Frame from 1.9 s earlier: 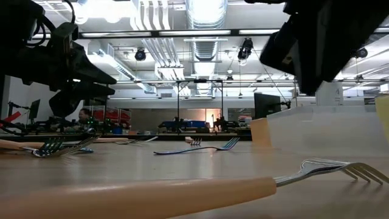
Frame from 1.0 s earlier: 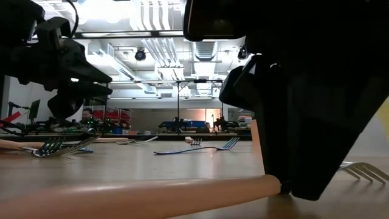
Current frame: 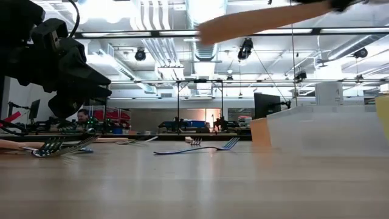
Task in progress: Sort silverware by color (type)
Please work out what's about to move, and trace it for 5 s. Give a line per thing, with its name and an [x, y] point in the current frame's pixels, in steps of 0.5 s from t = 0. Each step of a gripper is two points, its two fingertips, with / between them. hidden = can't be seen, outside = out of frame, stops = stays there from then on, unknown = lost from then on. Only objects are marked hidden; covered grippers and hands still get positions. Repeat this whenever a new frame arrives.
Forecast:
peach-handled fork: [313, 10] [385, 55] hidden hidden hidden hidden hidden hidden hidden hidden hidden
peach-handled fork: [193, 141] [193, 141] [193, 141] [193, 141] [193, 141] [193, 141] [193, 141] [193, 141] [193, 141] [197, 136] [218, 115]
robot's right gripper: outside outside outside outside outside [284, 68]/[281, 72] [187, 81]/[190, 84] [179, 118]/[185, 120] [182, 128]/[190, 129] [186, 143]/[193, 144] [194, 143]/[195, 143]

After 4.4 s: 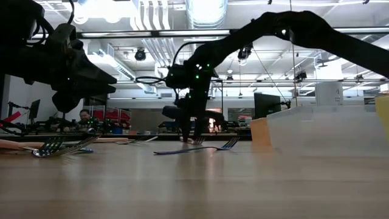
peach-handled fork: [193, 141] [214, 120] [234, 99] [255, 78] [304, 71] [325, 62] [359, 37] hidden hidden hidden hidden
robot's left gripper: [115, 88]/[116, 82] [114, 92]/[115, 85] [113, 93]/[114, 87] [113, 95]/[114, 89] [112, 96]/[113, 90] [113, 96]/[114, 90] [112, 95]/[115, 90] [112, 94]/[115, 89] stops
robot's right gripper: [186, 142]/[194, 142] [191, 143]/[192, 143] [204, 114]/[205, 114] [258, 81]/[259, 81] [298, 76]/[298, 76] [312, 68]/[313, 69] outside outside outside outside [303, 34]/[298, 45]

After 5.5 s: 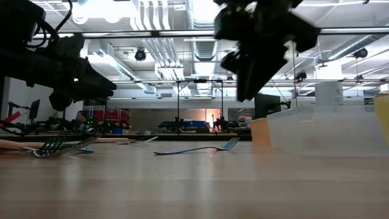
iridescent blue metal fork: [198, 148] [198, 148] [198, 148] [201, 133] [216, 90] [257, 57] [317, 84] hidden hidden hidden hidden
robot's left gripper: [113, 92]/[115, 87] [113, 93]/[115, 89] [112, 99]/[114, 95] [112, 101]/[114, 97] [112, 100]/[114, 96] [112, 99]/[115, 94] [113, 96]/[116, 91] [112, 95]/[115, 91] [115, 88]/[117, 83] [136, 70]/[139, 67] [119, 95]/[123, 96]
robot's right gripper: [247, 90]/[241, 93] [213, 128]/[209, 129] [215, 146]/[212, 146] [221, 141]/[220, 141] [216, 69]/[216, 69] [268, 56]/[268, 56] [332, 80]/[332, 80] [356, 105]/[356, 106] [349, 95]/[348, 98] [318, 82]/[317, 86] [307, 83]/[308, 85]

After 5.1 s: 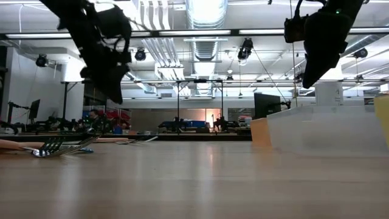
peach-handled fork: [123, 140] [123, 140] [123, 140] [123, 140] [128, 136] [133, 133] [144, 123] [175, 97] [190, 81] [193, 79] [194, 78]
robot's left gripper: [118, 104]/[121, 104] [125, 120]/[127, 121] [121, 130]/[123, 132] [120, 134]/[122, 135] [122, 142]/[124, 143] [125, 142]/[126, 142] [147, 123]/[147, 123] [183, 97]/[183, 96] [196, 75]/[196, 75] [193, 80]/[194, 79] [196, 75]/[197, 75]
robot's right gripper: [306, 82]/[307, 85] [306, 82]/[306, 85] [306, 82]/[306, 85] [303, 81]/[303, 84] [302, 81]/[303, 84] [302, 81]/[303, 84] [288, 77]/[289, 80] [261, 66]/[264, 70] [239, 55]/[245, 60] [222, 50]/[226, 54] [214, 49]/[217, 53]

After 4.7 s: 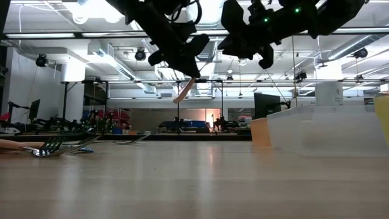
peach-handled fork: [193, 79] [195, 77] [197, 74] [204, 71] [206, 71] [235, 67] [297, 54] hidden hidden hidden hidden
robot's left gripper: [197, 76]/[198, 76] [197, 74]/[198, 74] [201, 70]/[202, 69] [208, 66]/[209, 65] [207, 66]/[210, 65] [196, 75]/[202, 74] [187, 81]/[194, 81] [185, 81]/[192, 81] [183, 83]/[190, 83] [162, 94]/[168, 96] [137, 99]/[140, 103]
robot's right gripper: [218, 50]/[222, 53] [214, 49]/[218, 55] [215, 53]/[220, 58] [216, 53]/[219, 57] [218, 55]/[218, 56] [225, 59]/[225, 59] [271, 41]/[271, 41] outside outside outside outside

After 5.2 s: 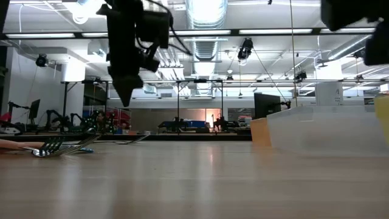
dark metal fork: [117, 142] [117, 142] [117, 142] [117, 142] [117, 142] [117, 142] [127, 134] [154, 113] [180, 93] [198, 81] [201, 81]
robot's left gripper: [123, 101]/[125, 106] [105, 125]/[107, 129] [122, 128]/[125, 130] [120, 130]/[123, 131] [118, 137]/[121, 138] [116, 143]/[118, 144] [118, 144]/[119, 144] [128, 134]/[128, 134] [177, 94]/[177, 94] [210, 73]/[210, 73] [204, 83]/[204, 83]
robot's right gripper: outside outside outside outside/[276, 1] [282, 6]/[281, 20] [281, 5]/[281, 19] [281, 5]/[281, 19] [278, 9]/[278, 21] [251, 30]/[254, 36] [220, 49]/[224, 55] [218, 56]/[224, 60]

